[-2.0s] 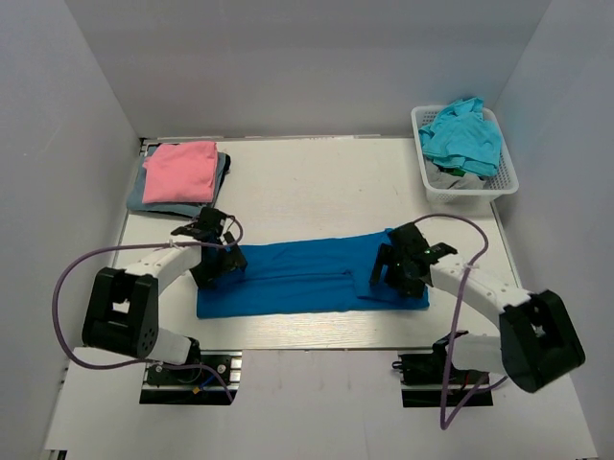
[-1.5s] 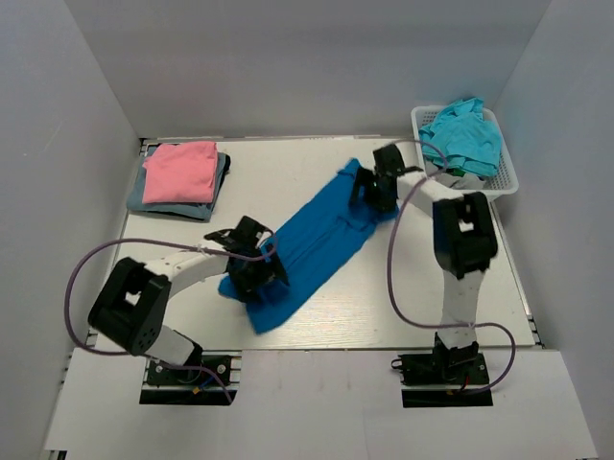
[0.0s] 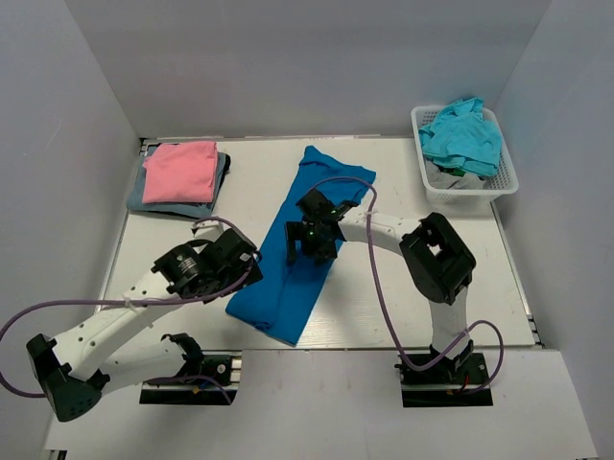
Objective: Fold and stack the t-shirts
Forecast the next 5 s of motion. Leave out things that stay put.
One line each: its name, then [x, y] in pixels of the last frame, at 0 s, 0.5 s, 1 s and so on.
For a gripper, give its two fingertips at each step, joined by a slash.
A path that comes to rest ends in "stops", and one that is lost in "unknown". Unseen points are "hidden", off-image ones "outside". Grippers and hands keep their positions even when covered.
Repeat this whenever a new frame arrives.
blue t-shirt: [301, 244] [320, 233] [351, 226] [352, 226] [352, 226] [352, 228] [349, 239] [349, 240] [350, 229] [351, 219] [350, 213]
robot's left gripper: [222, 290]/[256, 276] [235, 283]/[269, 273] [270, 282]/[303, 282] [312, 313]/[341, 321] [324, 309]/[341, 314] [335, 310]/[335, 310] [318, 325]/[318, 325] [319, 317]/[319, 317] [328, 254]/[328, 254] [326, 217]/[326, 217] [318, 213]/[318, 213]
robot's right gripper: [288, 265]/[315, 264] [311, 247]/[335, 251] [352, 232]/[379, 231] [384, 278]/[413, 284] [382, 298]/[411, 308] [391, 299]/[395, 300] [384, 324]/[384, 324] [379, 313]/[379, 313] [380, 251]/[380, 251] [383, 216]/[383, 216] [378, 209]/[378, 209]

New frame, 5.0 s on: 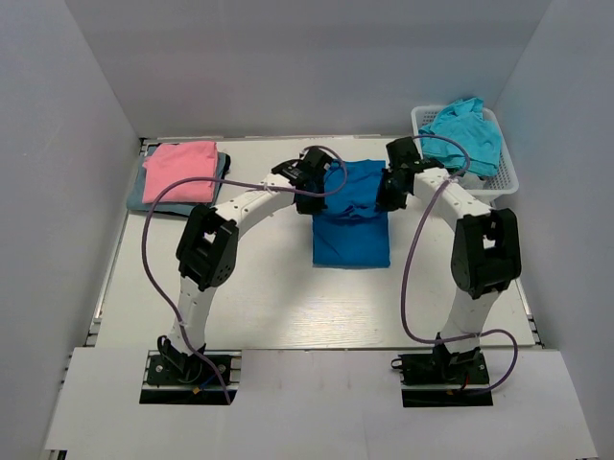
blue t-shirt: [350, 213] [349, 212] [349, 212] [349, 212] [349, 212] [347, 240] [346, 264] [345, 263] [342, 251] stops
robot's left gripper: [318, 213]/[318, 213] [302, 195]/[330, 192] [288, 237]/[317, 234] [306, 261]/[326, 262] [321, 262]/[321, 262] [308, 283]/[308, 283] [305, 272]/[305, 272] [300, 247]/[300, 247] [296, 230]/[296, 230] [296, 227]/[296, 227] [282, 229]/[303, 224]
robot's right gripper: [378, 210]/[378, 210] [360, 179]/[384, 189] [372, 236]/[398, 246] [371, 257]/[394, 267] [380, 264]/[380, 264] [390, 287]/[390, 287] [395, 271]/[395, 271] [388, 243]/[388, 243] [382, 223]/[382, 223] [376, 220]/[376, 220] [366, 216]/[381, 226]

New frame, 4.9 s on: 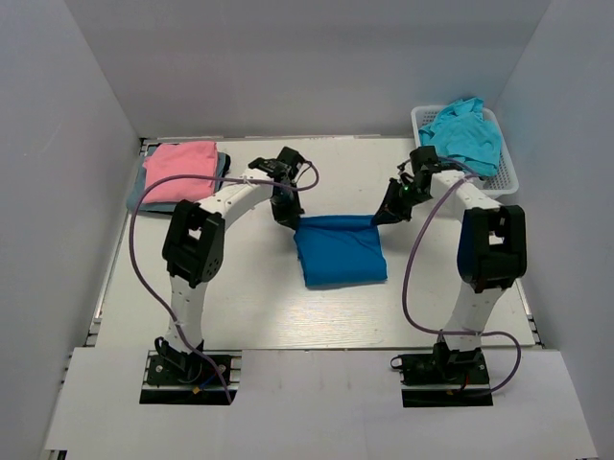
blue t-shirt: [341, 250] [341, 250] [343, 251] [344, 252] [337, 253] [337, 253] [339, 252] [343, 246] [306, 223] [265, 180] [226, 159]
robot's left gripper: [294, 228]/[296, 227] [281, 219]/[311, 213] [330, 258]/[350, 256] [312, 280]/[335, 278] [298, 258]/[325, 258] [287, 250]/[316, 250] [300, 253]/[320, 254] [319, 244]/[319, 244] [284, 207]/[285, 207] [241, 162]/[242, 163] [195, 142]/[195, 142]
robot's right gripper: [373, 222]/[374, 223] [363, 196]/[384, 209] [357, 239]/[373, 255] [355, 258]/[369, 276] [366, 226]/[384, 235] [379, 227]/[402, 233] [388, 233]/[415, 240] [398, 235]/[427, 241] [402, 239]/[432, 246] [402, 238]/[431, 245] [399, 231]/[428, 240]

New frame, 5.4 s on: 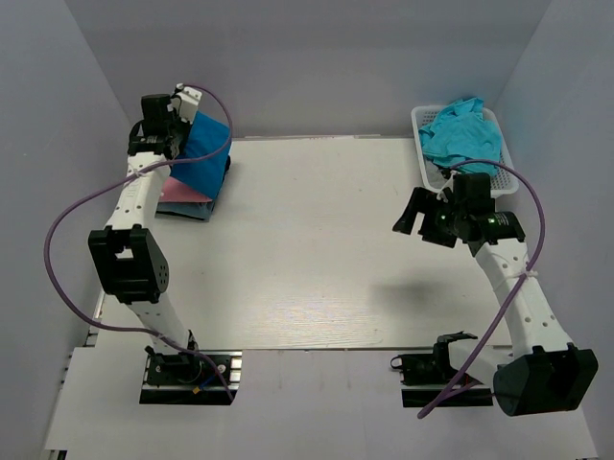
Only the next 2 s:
blue t-shirt: [198, 155] [192, 161] [190, 165] stops
robot's left gripper: [174, 140]/[175, 140] [166, 148]/[167, 149] [140, 150]/[172, 155] [164, 166]/[195, 157] [214, 245]/[241, 238]
robot's right gripper: [394, 227]/[422, 236] [392, 222]/[420, 232] [391, 219]/[418, 229] [391, 225]/[418, 234] [391, 263]/[416, 271]

